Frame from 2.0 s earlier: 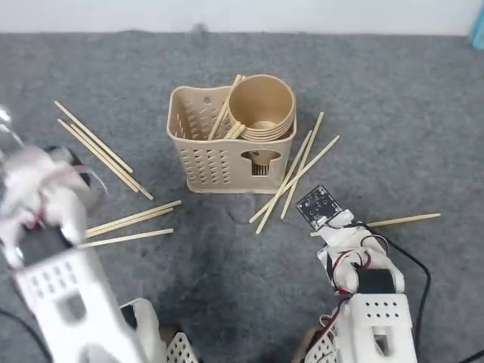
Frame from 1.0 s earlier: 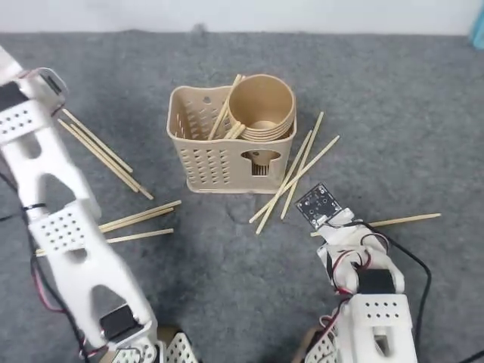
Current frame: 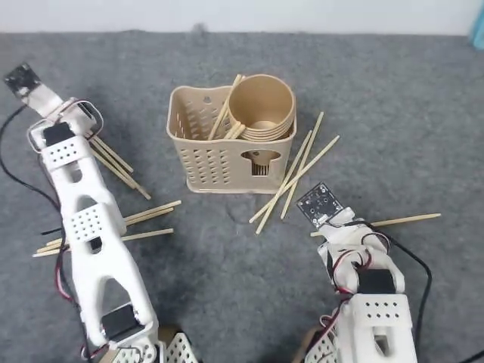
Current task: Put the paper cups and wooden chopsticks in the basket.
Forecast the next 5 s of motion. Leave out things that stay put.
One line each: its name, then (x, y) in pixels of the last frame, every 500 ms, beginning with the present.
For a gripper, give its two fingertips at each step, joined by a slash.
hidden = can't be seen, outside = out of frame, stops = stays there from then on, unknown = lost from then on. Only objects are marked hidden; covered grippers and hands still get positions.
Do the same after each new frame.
wooden chopstick: (96, 153) (96, 165) (92, 176) (80, 182) (71, 209) (59, 216) (58, 215) (60, 210) (58, 206) (48, 202) (42, 191)
wooden chopstick: (94, 136) (97, 157) (96, 171) (83, 174) stops
wooden chopstick: (110, 161) (117, 185) (120, 202) stops
left gripper: (77, 142)/(91, 132) (77, 151)/(88, 145) (73, 160)/(82, 155) (60, 166)/(70, 163) (54, 181)/(60, 179) (46, 193)/(51, 191) (47, 193)/(51, 190) (48, 185)/(53, 182) (47, 180)/(52, 177) (35, 170)/(39, 168) (28, 152)/(33, 149)

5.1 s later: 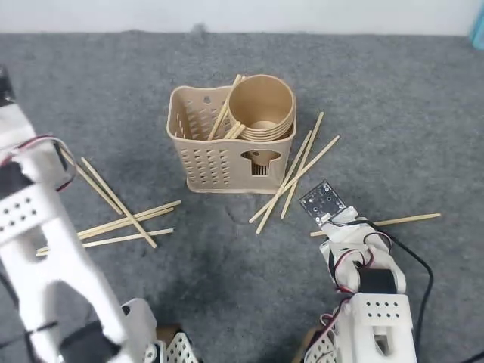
wooden chopstick: (41, 189) (27, 155) (30, 95) (110, 24) (159, 50) (171, 91) (187, 142) (193, 146) (200, 151) (203, 154) (203, 154)
left gripper: (26, 147)/(32, 145) (0, 102)/(5, 99) (0, 23)/(0, 20) (68, 0)/(75, 0) (124, 4)/(130, 4) (134, 25)/(145, 24) (107, 50)/(134, 43) (80, 87)/(104, 77) (53, 123)/(74, 111) (39, 148)/(57, 136) (47, 155)/(60, 145)

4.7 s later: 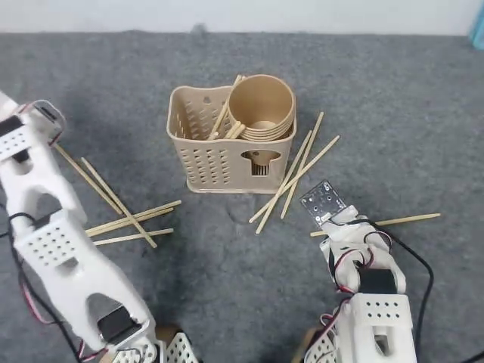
wooden chopstick: (83, 174) (83, 174) (81, 181) (64, 175) (56, 168) (60, 157) (64, 147) (93, 102) (142, 64) (173, 68) (193, 97)
left gripper: (42, 151)/(58, 140) (50, 157)/(61, 149) (51, 158)/(56, 154) (28, 149)/(32, 145) (14, 133)/(19, 130) (15, 107)/(20, 104) (16, 81)/(22, 78) (46, 27)/(54, 25) (109, 2)/(116, 2) (150, 2)/(158, 2) (148, 31)/(169, 30)

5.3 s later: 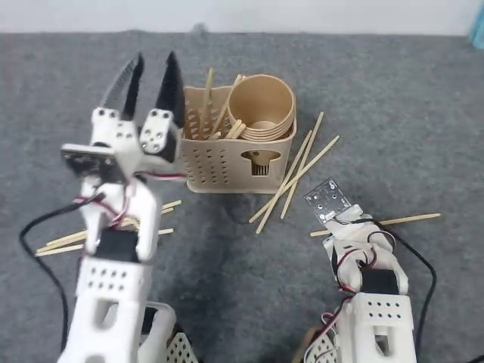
wooden chopstick: (119, 203) (119, 203) (119, 203) (119, 203) (119, 203) (115, 207) (100, 207) (78, 201) (69, 190) (79, 143) (93, 88)
left gripper: (141, 52)/(172, 51) (61, 101)/(90, 88) (44, 127)/(67, 114) (69, 165)/(89, 154) (76, 172)/(91, 163) (79, 173)/(87, 167) (71, 167)/(76, 163) (58, 159)/(64, 156) (44, 134)/(49, 131) (40, 94)/(46, 90) (39, 50)/(47, 47)

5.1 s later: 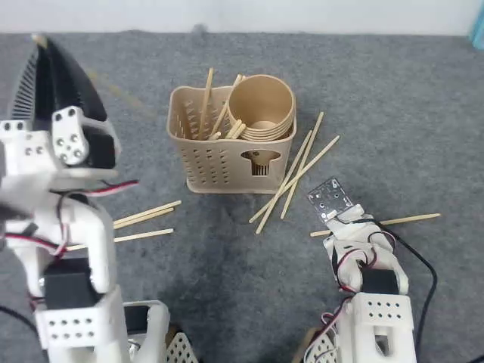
wooden chopstick: (95, 77) (156, 56) (170, 92) (187, 112) (197, 115) stops
wooden chopstick: (114, 223) (114, 223) (114, 223) (114, 223) (114, 223) (114, 223) (114, 220) (111, 212) (108, 205) (104, 199) (103, 205)
wooden chopstick: (105, 230) (105, 230) (105, 230) (105, 230) (105, 230) (105, 230) (105, 227) (103, 220) (103, 214) (102, 209) (102, 209)
wooden chopstick: (104, 243) (104, 243) (104, 243) (104, 243) (104, 243) (104, 243) (104, 243) (104, 243) (104, 243) (104, 243) (107, 252)
left gripper: (39, 42)/(47, 38) (106, 20)/(116, 17) (140, 50)/(147, 49) (94, 59)/(127, 51) (75, 138)/(101, 128) (86, 203)/(102, 192) (106, 229)/(116, 218) (113, 211)/(120, 205) (122, 196)/(128, 191) (131, 181)/(136, 177) (132, 178)/(138, 174)

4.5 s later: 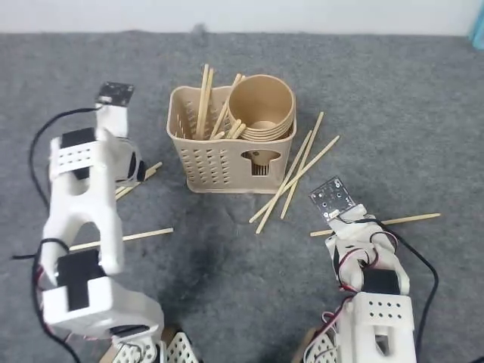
wooden chopstick: (104, 199) (103, 205) (101, 211) (97, 213) (80, 203) (79, 170) (94, 121) (153, 52) (176, 107) (187, 142) (191, 153)
wooden chopstick: (104, 243) (107, 252) (111, 262) (114, 269) stops
left gripper: (131, 181)/(136, 177) (132, 178)/(138, 174) (134, 174)/(139, 172) (129, 167)/(134, 165) (97, 144)/(102, 143) (62, 108)/(69, 107) (44, 61)/(52, 59) (97, 2)/(105, 1) (140, 36)/(174, 38) (85, 84)/(105, 84) (77, 141)/(85, 138)

